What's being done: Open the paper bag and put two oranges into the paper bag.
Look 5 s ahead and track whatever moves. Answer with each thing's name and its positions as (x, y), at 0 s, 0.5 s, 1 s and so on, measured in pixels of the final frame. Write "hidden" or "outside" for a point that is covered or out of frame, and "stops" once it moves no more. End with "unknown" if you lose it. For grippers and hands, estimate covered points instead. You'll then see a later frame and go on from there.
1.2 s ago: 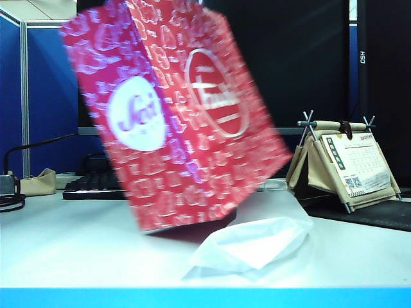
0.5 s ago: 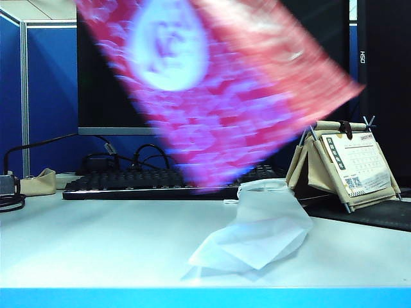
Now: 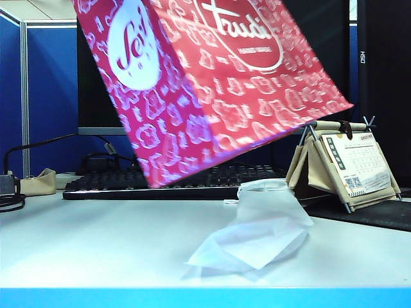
red Trudi paper bag: (195, 51) (186, 50) (180, 48) (175, 54) (150, 57) (156, 95) (157, 130) stops

